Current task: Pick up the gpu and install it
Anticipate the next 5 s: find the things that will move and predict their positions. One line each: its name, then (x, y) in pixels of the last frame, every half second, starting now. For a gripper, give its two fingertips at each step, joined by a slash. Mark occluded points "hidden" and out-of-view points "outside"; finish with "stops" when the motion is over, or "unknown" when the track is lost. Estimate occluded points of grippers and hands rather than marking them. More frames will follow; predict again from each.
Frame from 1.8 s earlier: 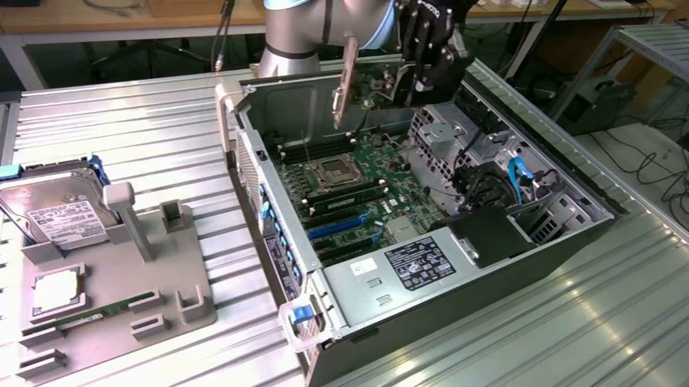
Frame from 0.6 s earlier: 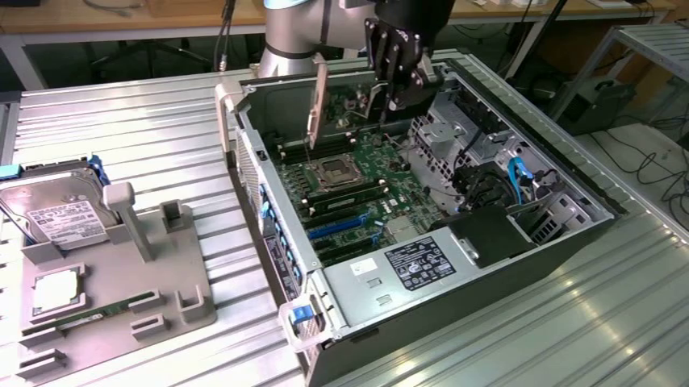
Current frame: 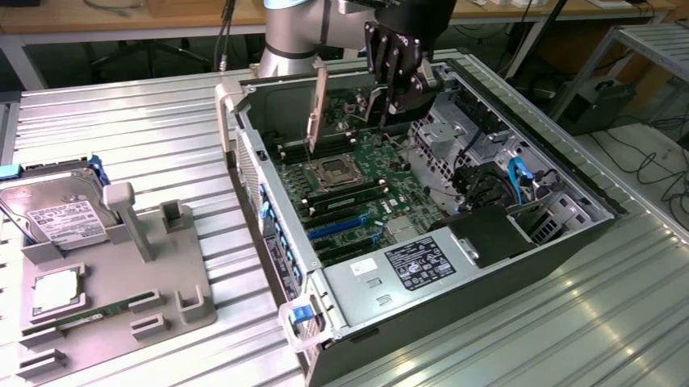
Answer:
graphics card with metal bracket: (371, 103) (371, 106) (371, 108) (371, 110) (370, 111) (370, 113) (370, 115) (369, 117) (368, 119) stops
gripper: (382, 112)/(388, 122) (382, 115)/(389, 124) (382, 117)/(389, 127) (382, 119)/(389, 128) (382, 121)/(389, 130) (382, 122)/(389, 132) (382, 124)/(389, 134) (382, 126)/(389, 135) (380, 128)/(386, 138) stops

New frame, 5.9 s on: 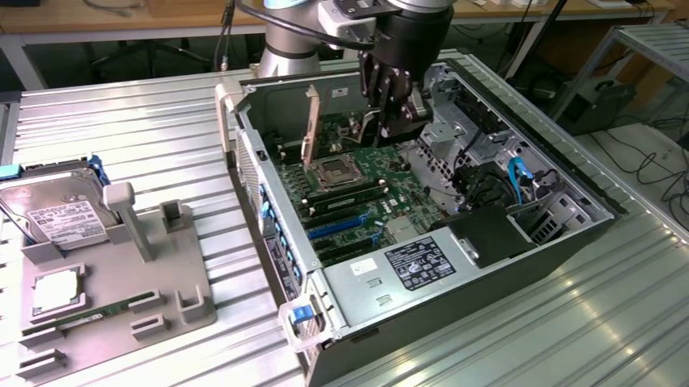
graphics card with metal bracket: (364, 124) (364, 125) (364, 127) (364, 128) (364, 130) (364, 132) (363, 134) (362, 136) (362, 138) stops
gripper: (375, 134)/(381, 143) (375, 135)/(381, 145) (374, 137)/(380, 146) (374, 138)/(380, 147) (374, 139)/(380, 148) (373, 139)/(379, 149) (373, 141)/(379, 151) (373, 143)/(378, 152) (372, 144)/(378, 154) stops

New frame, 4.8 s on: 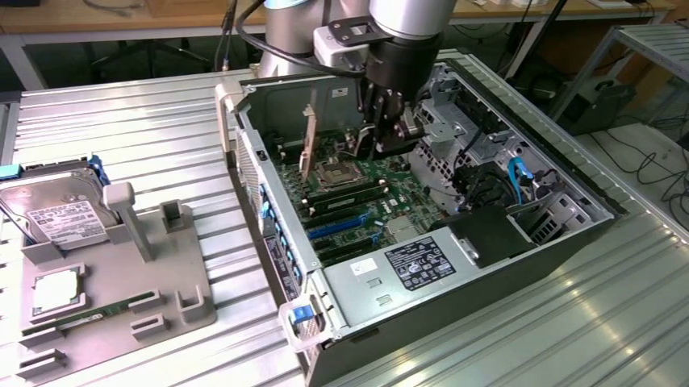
graphics card with metal bracket: (361, 141) (360, 143) (360, 146) (360, 149) (360, 151) (360, 154) (360, 157) (360, 160) (359, 162) stops
gripper: (371, 147)/(377, 157) (371, 150)/(376, 160) (371, 152)/(376, 162) (370, 155)/(376, 164) (370, 157)/(376, 167) (371, 161)/(377, 170) (371, 163)/(377, 173) (370, 166)/(376, 175) (370, 167)/(375, 177) (369, 169)/(375, 178) (367, 172)/(373, 182)

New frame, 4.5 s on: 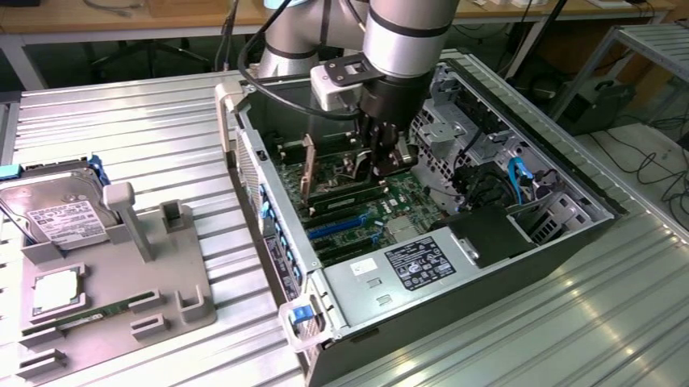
graphics card with metal bracket: (358, 164) (357, 167) (356, 170) (355, 173) (354, 176) (353, 179) (352, 181) (350, 183) (348, 185) (347, 187) (345, 190)
gripper: (369, 169)/(375, 178) (367, 172)/(373, 182) (365, 176)/(370, 186) (363, 180)/(368, 189) (361, 183)/(367, 192) (361, 184)/(367, 194) (359, 187)/(365, 196) (358, 188)/(364, 197) (359, 188)/(365, 197) (359, 191)/(364, 200) (356, 195)/(361, 204)

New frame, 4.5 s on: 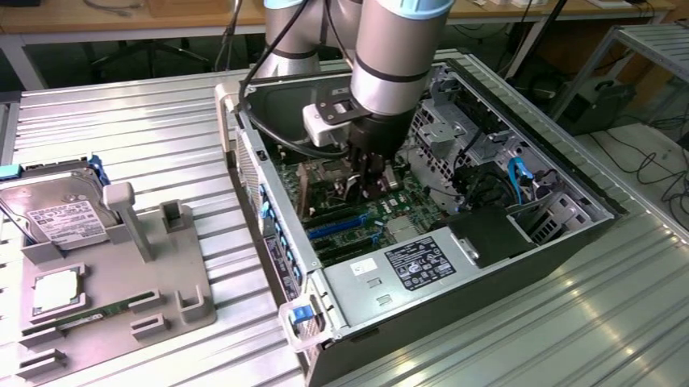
graphics card with metal bracket: (347, 187) (345, 190) (344, 193) (343, 196) (343, 199) (343, 201) (342, 203) (340, 205) (339, 207) stops
gripper: (359, 191)/(364, 200) (356, 195)/(361, 204) (355, 198)/(360, 207) (356, 200)/(361, 210) (355, 201)/(360, 211) (355, 203)/(360, 213) (353, 206)/(357, 215) (352, 208)/(356, 217) stops

